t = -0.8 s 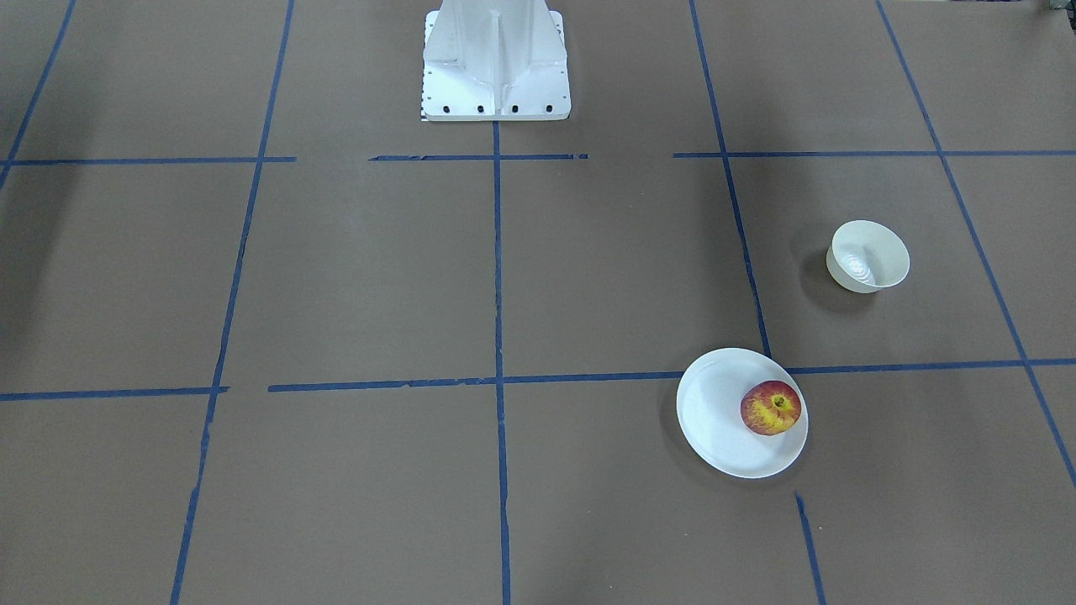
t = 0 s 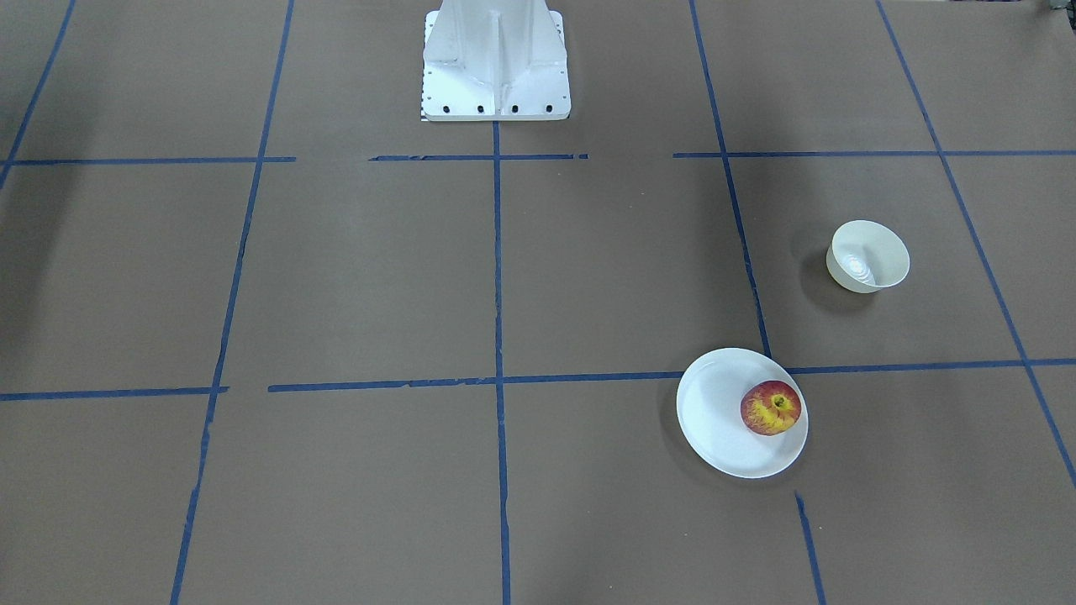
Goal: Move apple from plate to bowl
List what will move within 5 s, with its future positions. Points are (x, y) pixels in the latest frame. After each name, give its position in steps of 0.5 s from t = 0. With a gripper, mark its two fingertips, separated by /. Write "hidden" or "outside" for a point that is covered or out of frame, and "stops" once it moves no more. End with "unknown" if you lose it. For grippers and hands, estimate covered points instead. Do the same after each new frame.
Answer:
red-yellow apple: (770, 407) (770, 407) (770, 407) (770, 407) (770, 407) (770, 407) (780, 406) (797, 405) (814, 403) (864, 339) (918, 267)
robot's left gripper: outside outside (980, 299)/(913, 300) (855, 377)/(795, 382) (817, 393)/(758, 399) (808, 399)/(750, 405) (802, 403)/(746, 408) (790, 403)/(744, 406) (827, 400)/(782, 404) (901, 302)/(854, 300) (947, 245)/(902, 244)

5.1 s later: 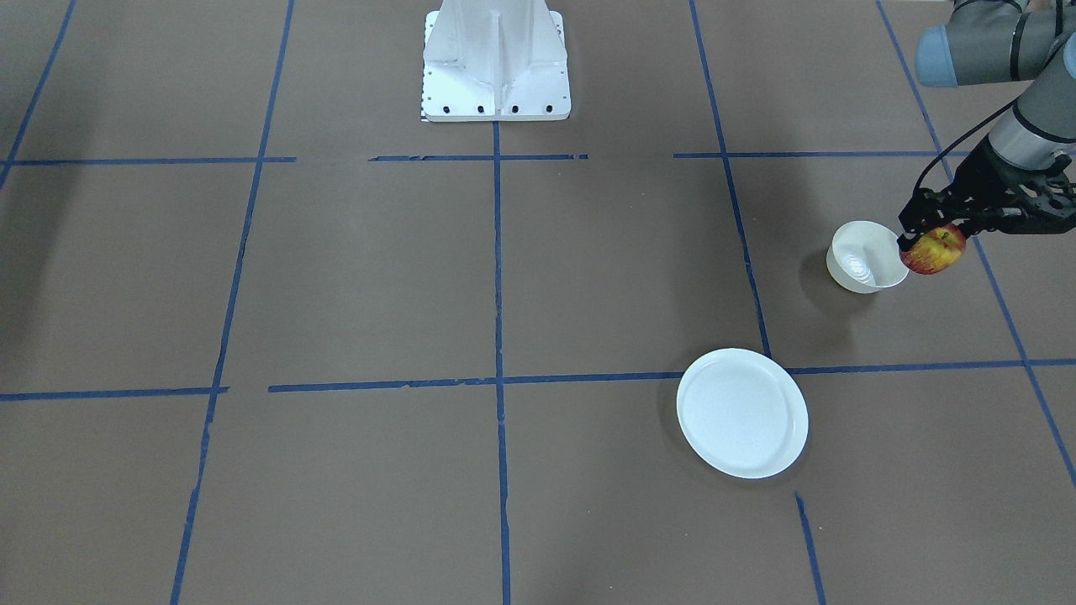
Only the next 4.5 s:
red-yellow apple: (933, 247) (900, 253) (883, 255) (868, 255) stops
robot's left gripper: (944, 246)/(902, 247) (911, 252)/(873, 255) (893, 250)/(855, 254) (892, 248)/(851, 253) (896, 243)/(847, 247) (961, 234)/(907, 234) outside/(1062, 200) outside stops

